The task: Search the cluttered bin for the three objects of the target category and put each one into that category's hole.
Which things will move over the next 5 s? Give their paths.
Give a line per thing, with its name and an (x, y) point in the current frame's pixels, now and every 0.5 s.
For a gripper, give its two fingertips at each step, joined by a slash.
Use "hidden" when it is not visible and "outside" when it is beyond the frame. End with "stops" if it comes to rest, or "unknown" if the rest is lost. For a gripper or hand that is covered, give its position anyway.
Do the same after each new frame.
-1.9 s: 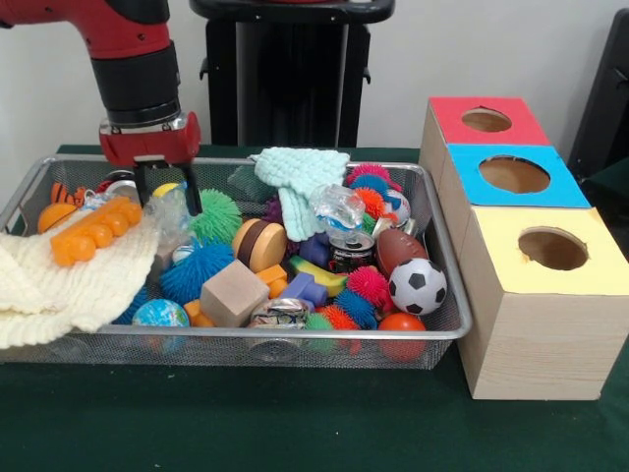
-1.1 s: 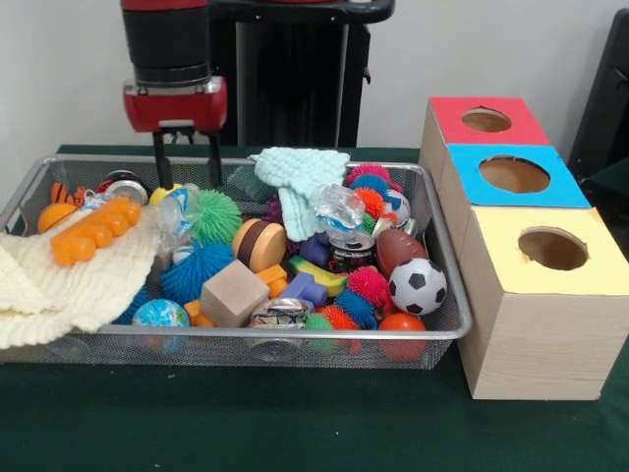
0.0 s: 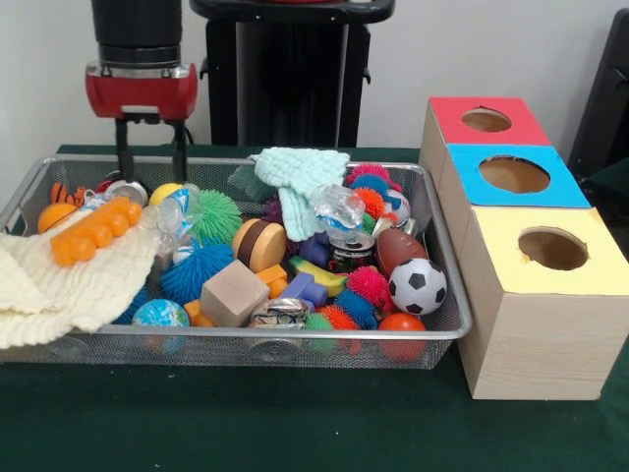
long orange toy brick: (96, 231) (96, 231) (96, 231) (96, 231) (96, 231) (96, 232) (97, 238) (100, 243) (92, 244) (103, 235) (160, 211)
cream knitted cloth: (69, 280) (69, 280) (69, 280) (69, 280) (69, 280) (69, 280) (71, 280) (79, 275) (79, 274) (82, 276) (116, 270)
crushed clear plastic bottle with blue label: (172, 221) (172, 221) (172, 221) (172, 221) (172, 221) (172, 221) (172, 221) (172, 221) (170, 221) (173, 221) (208, 218)
yellow smiley ball: hidden hidden hidden hidden hidden hidden hidden (19, 323) (20, 323) (20, 323) (47, 322)
gripper: (173, 180)/(135, 180) (106, 201)/(63, 198) (60, 222)/(17, 218) (46, 249)/(3, 244) (56, 269)/(15, 266) (71, 282)/(32, 280) (86, 303)/(47, 303) (94, 321)/(56, 321) (72, 322)/(69, 322) (81, 313)/(77, 313) (142, 280)/(138, 280)

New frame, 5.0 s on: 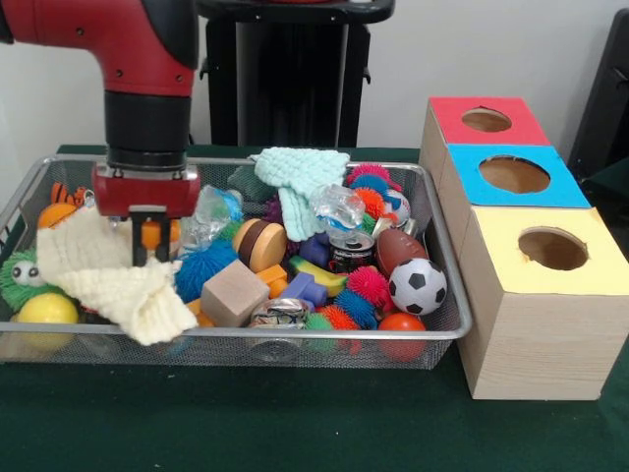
long orange toy brick: (160, 211) (202, 190) (226, 172) (247, 161) (218, 157) (195, 134) (178, 144) (155, 207) (148, 215) stops
cream knitted cloth: (116, 270) (135, 268) (132, 268) stops
crushed clear plastic bottle with blue label: (208, 218) (222, 220) (226, 222) (237, 213) (224, 212) (213, 212) (208, 214) (207, 219) stops
gripper: (142, 280)/(138, 280) (189, 249)/(186, 249) (213, 230)/(209, 230) (236, 217)/(233, 217) (203, 215)/(200, 215) (173, 201)/(170, 201) (163, 191)/(160, 190) (161, 214)/(123, 213) (152, 223)/(112, 223) (159, 242)/(118, 242) (165, 264)/(124, 264)

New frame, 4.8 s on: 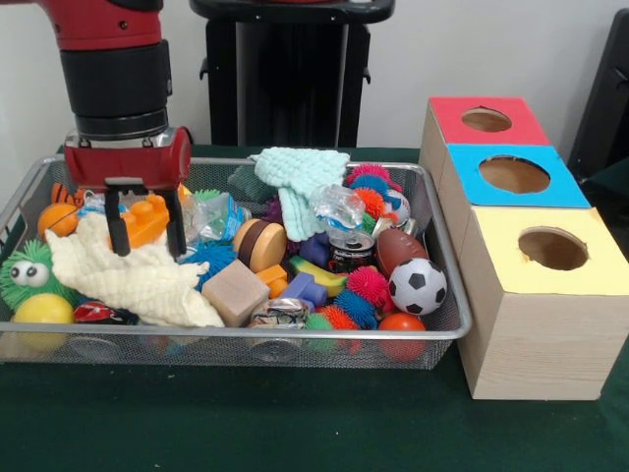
cream knitted cloth: (132, 272) (132, 272) (130, 275) (126, 284) (127, 292) (128, 294) (133, 286) (163, 273) (198, 258) (228, 238) (261, 212)
crushed clear plastic bottle with blue label: (209, 220) (209, 220) (209, 220) (209, 220) (209, 220) (209, 220) (209, 220) (208, 218) (207, 212) (208, 199) (221, 184)
yellow smiley ball: (43, 322) (43, 322) (43, 322) (37, 322) (19, 322) (14, 322) stops
gripper: (164, 254)/(123, 255) (174, 281)/(134, 281) (180, 298)/(142, 299) (171, 316)/(133, 317) (163, 346)/(124, 346) (162, 347)/(130, 347) (163, 338)/(139, 338) (203, 298)/(202, 298) (273, 248)/(272, 248) (291, 227)/(291, 227) (329, 186)/(328, 186)

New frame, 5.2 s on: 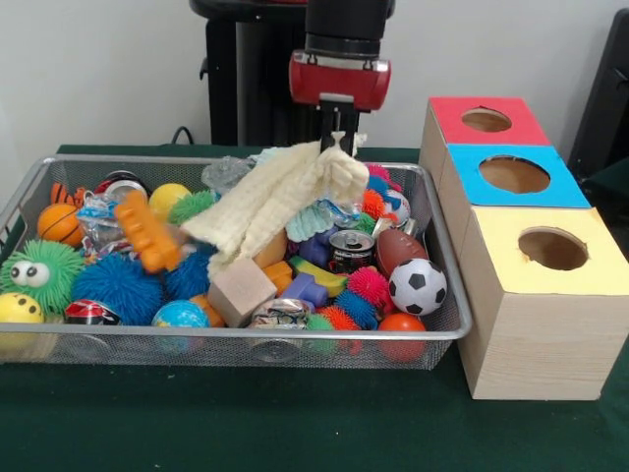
cream knitted cloth: (275, 200) (252, 192) (242, 193) (240, 195) (237, 195) (235, 196) (235, 197) (233, 198) (229, 200) stops
gripper: (329, 165)/(329, 165) (281, 139)/(280, 139) (252, 145)/(251, 145) (264, 150)/(232, 143) (239, 153)/(207, 147) (194, 161)/(166, 156) (202, 171)/(173, 167) (196, 194)/(165, 190) (169, 199)/(136, 195) (136, 209)/(96, 206) (131, 240)/(88, 240)

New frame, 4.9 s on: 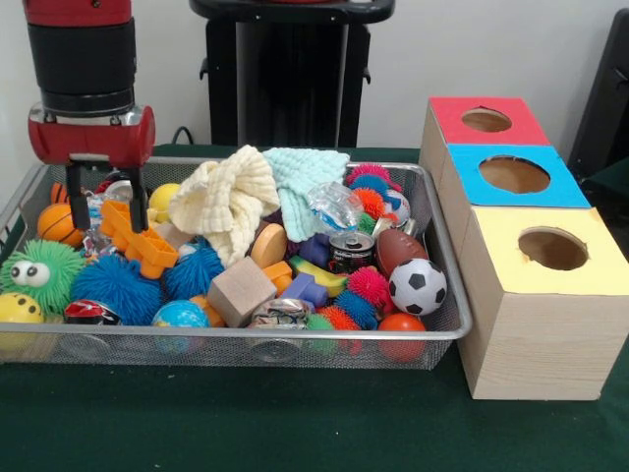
gripper: (126, 232)/(83, 232) (145, 252)/(104, 254) (157, 259)/(116, 262) (166, 264)/(125, 269) (158, 232)/(115, 240) (146, 195)/(103, 203) (162, 206)/(123, 215) (182, 223)/(146, 233) (204, 239)/(170, 250) (202, 239)/(169, 250) (149, 222)/(110, 229)

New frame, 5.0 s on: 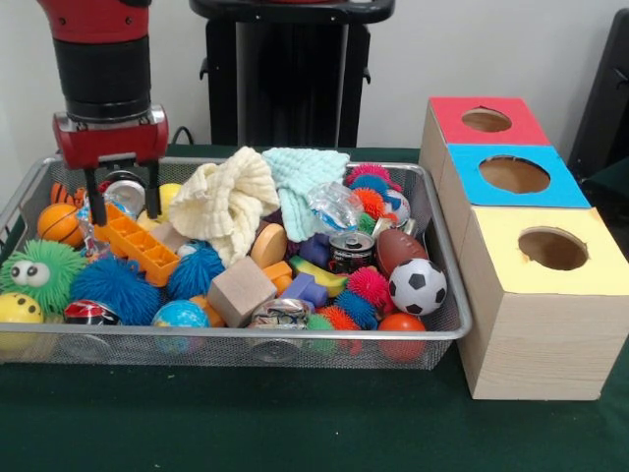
long orange toy brick: (135, 244) (135, 244) (135, 244) (135, 245) (134, 248) (134, 251) (135, 250) (154, 221) (204, 199) (213, 200) (206, 221)
gripper: (143, 220)/(104, 226) (128, 219)/(87, 224) (144, 239)/(105, 245) (158, 260)/(122, 268) (167, 267)/(131, 275) (155, 277)/(139, 281) (144, 286)/(142, 287) (162, 252)/(159, 253) (223, 224)/(221, 225) (232, 227)/(230, 227) (235, 223)/(202, 229)

